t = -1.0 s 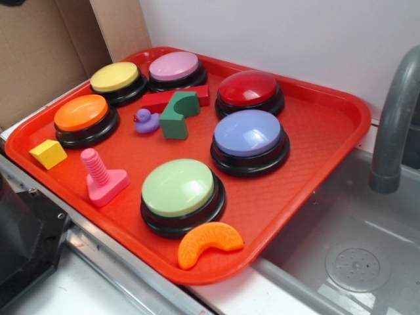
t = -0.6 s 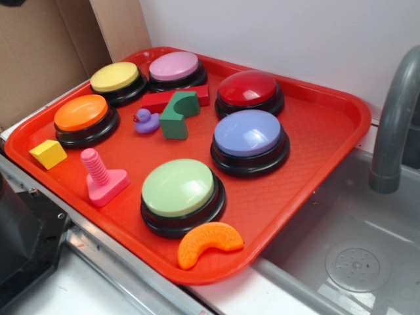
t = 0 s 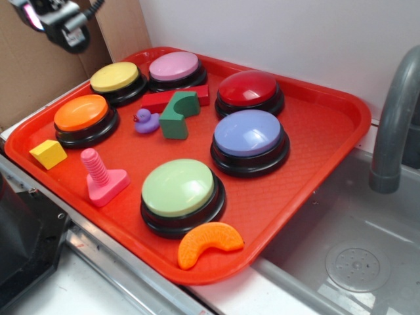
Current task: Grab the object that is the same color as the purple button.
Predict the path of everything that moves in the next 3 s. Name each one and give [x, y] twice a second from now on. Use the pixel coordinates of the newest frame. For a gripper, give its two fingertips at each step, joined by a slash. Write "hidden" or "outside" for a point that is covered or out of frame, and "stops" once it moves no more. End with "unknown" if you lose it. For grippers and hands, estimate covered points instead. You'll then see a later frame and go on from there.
purple rubber duck: [147, 121] [147, 121] [146, 121] [141, 113] [134, 100] [126, 88] [122, 80]
robot's right gripper: [48, 27]/[78, 42] [102, 64]/[130, 82] [127, 91]/[155, 110] [143, 107]/[168, 128] [147, 114]/[165, 127] [134, 108]/[153, 119] [103, 61]/[124, 65]

